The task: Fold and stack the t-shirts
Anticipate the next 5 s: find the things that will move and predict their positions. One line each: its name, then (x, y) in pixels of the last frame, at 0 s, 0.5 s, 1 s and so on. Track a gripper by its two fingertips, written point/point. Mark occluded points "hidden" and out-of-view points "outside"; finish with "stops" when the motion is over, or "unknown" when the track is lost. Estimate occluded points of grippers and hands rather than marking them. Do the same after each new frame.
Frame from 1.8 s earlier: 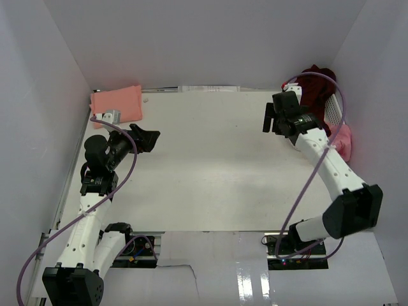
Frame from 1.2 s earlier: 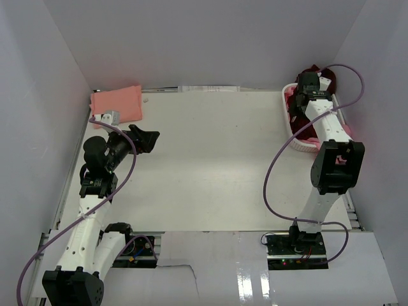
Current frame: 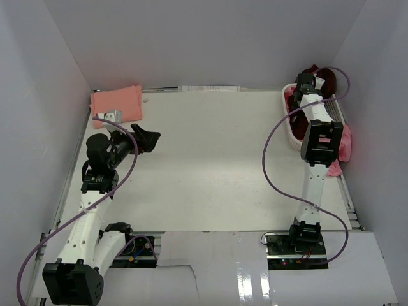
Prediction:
dark red t-shirt: (311, 99) (311, 99) (304, 90) (240, 106) (227, 147) (226, 156) (226, 158) (223, 159) (215, 159) (208, 161) (204, 165)
white plastic basket: (314, 117) (314, 117) (311, 121) (291, 134) (283, 137) (282, 137) (281, 137) (282, 135) (282, 131) (284, 121) (288, 111)
pink t-shirt: (324, 133) (324, 133) (314, 131) (301, 142) (298, 143) (298, 142) (298, 142) (298, 140) (298, 135) (299, 126) (304, 116)
robot's left gripper: (143, 133)/(159, 133) (143, 133)/(159, 133) (143, 133)/(159, 133) (143, 133)/(159, 133) (143, 134)/(159, 133) (152, 135)/(167, 134) (192, 149)/(206, 148) (207, 152)/(222, 150) (196, 154)/(213, 150) (166, 165)/(181, 156) (162, 175)/(178, 166)
robot's right gripper: (300, 111)/(305, 113) (302, 109)/(302, 109) (303, 65)/(303, 65) (243, 74)/(243, 74) (243, 133)/(244, 133) (247, 150)/(267, 147) (265, 165)/(285, 169) (269, 166)/(290, 172) (277, 172)/(298, 179) (271, 149)/(289, 156) (262, 121)/(278, 130)

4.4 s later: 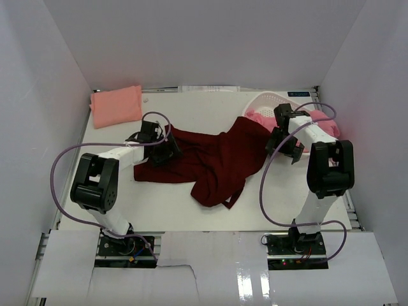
dark red t-shirt: (209, 160) (205, 164) (201, 169) stops
white plastic basket: (283, 123) (288, 113) (292, 102) (294, 100) (294, 99) (294, 99) (294, 98) (292, 95) stops
pink t-shirt: (298, 128) (303, 118) (308, 108) (309, 107) (308, 107) (307, 106) (305, 105) (303, 97) (302, 94) stops
robot's left gripper: (167, 163)/(182, 155) (162, 174)/(178, 165) (161, 179)/(177, 170) (160, 178)/(176, 170) (158, 169)/(176, 162) (157, 170)/(175, 163) (157, 170)/(175, 163) (157, 170)/(175, 164) (157, 168)/(175, 162) (156, 160)/(174, 154) (146, 149)/(163, 141)
robot's right gripper: (273, 156)/(292, 163) (264, 126)/(280, 134) (254, 112)/(269, 120) (237, 120)/(255, 122) (255, 135)/(274, 137) (281, 142)/(299, 149) (304, 141)/(321, 151) (302, 124)/(318, 134) (299, 118)/(313, 129) (271, 106)/(287, 113) (242, 137)/(261, 139)

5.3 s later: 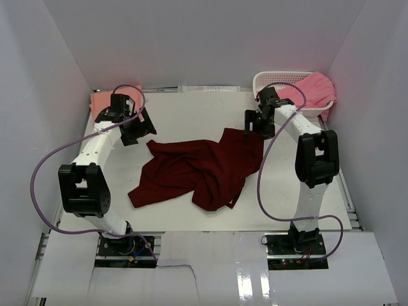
dark red t-shirt: (201, 169) (201, 169) (201, 169) (203, 167) (203, 167) (203, 166) (203, 166) (203, 166) (203, 166) (203, 166) (205, 161)
robot's right gripper: (245, 138)/(261, 140) (251, 138)/(266, 139) (254, 134)/(268, 135) (255, 130)/(267, 132) (257, 128)/(266, 130) (247, 132)/(257, 135) (258, 128)/(268, 132) (261, 127)/(269, 130) (260, 128)/(267, 130) (260, 129)/(260, 129) (256, 127)/(256, 127)

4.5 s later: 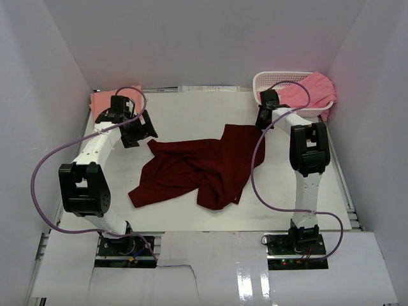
dark red t-shirt: (203, 166) (205, 162) (206, 157) (210, 158) (211, 159) (211, 159) (205, 151) (199, 143) (202, 154) (207, 173) (213, 192)
robot's left gripper: (139, 144)/(156, 136) (140, 144)/(157, 136) (143, 148)/(159, 140) (149, 150)/(165, 141) (157, 136)/(169, 125) (159, 137)/(165, 133) (161, 135)/(161, 135) (147, 107)/(147, 107) (113, 118)/(113, 118) (77, 132)/(77, 132) (61, 124)/(61, 124)
robot's right gripper: (260, 129)/(261, 129) (256, 130)/(256, 130) (266, 89)/(266, 89) (268, 94)/(268, 94) (265, 101)/(265, 101) (265, 101)/(265, 101) (265, 101)/(265, 101) (262, 89)/(262, 89) (281, 93)/(281, 93) (344, 117)/(344, 117) (379, 134)/(379, 134)

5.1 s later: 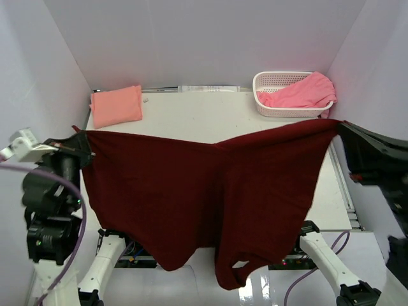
dark red t-shirt: (210, 194) (197, 202) (190, 202) (190, 199) stops
robot's left gripper: (82, 129)/(82, 129) (130, 160)/(130, 160) (143, 152)/(143, 152) (137, 149)/(144, 144) (121, 148)/(134, 137) (124, 151)/(133, 142) (128, 148)/(136, 141) (132, 149)/(139, 144) (133, 149)/(137, 146) (133, 149)/(140, 144) (134, 148)/(134, 148)
robot's right gripper: (340, 116)/(340, 116) (259, 133)/(259, 133) (244, 123)/(244, 123) (245, 119)/(245, 119) stops

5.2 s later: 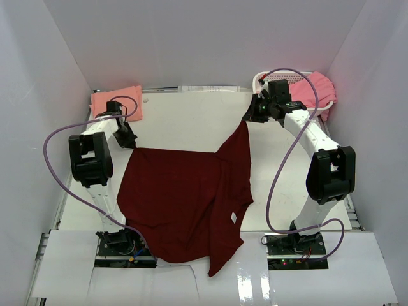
dark red t-shirt: (189, 198) (191, 190) (207, 158) (233, 165) (218, 205) (199, 215) (180, 209) (187, 204) (193, 191) (198, 177) (202, 145)
robot's left gripper: (134, 148)/(134, 148) (129, 145)/(129, 145) (105, 114)/(105, 114) (63, 115)/(63, 115) (22, 120)/(22, 120) (48, 123)/(48, 123) (99, 146)/(99, 146) (120, 150)/(120, 150) (127, 126)/(127, 126) (124, 127)/(124, 127) (93, 98)/(93, 98)
robot's right gripper: (244, 119)/(244, 119) (248, 103)/(248, 103) (294, 92)/(294, 92) outside outside outside (272, 155)/(272, 155) (255, 131)/(255, 131) (250, 105)/(250, 105) (252, 95)/(252, 95) (281, 59)/(281, 59)

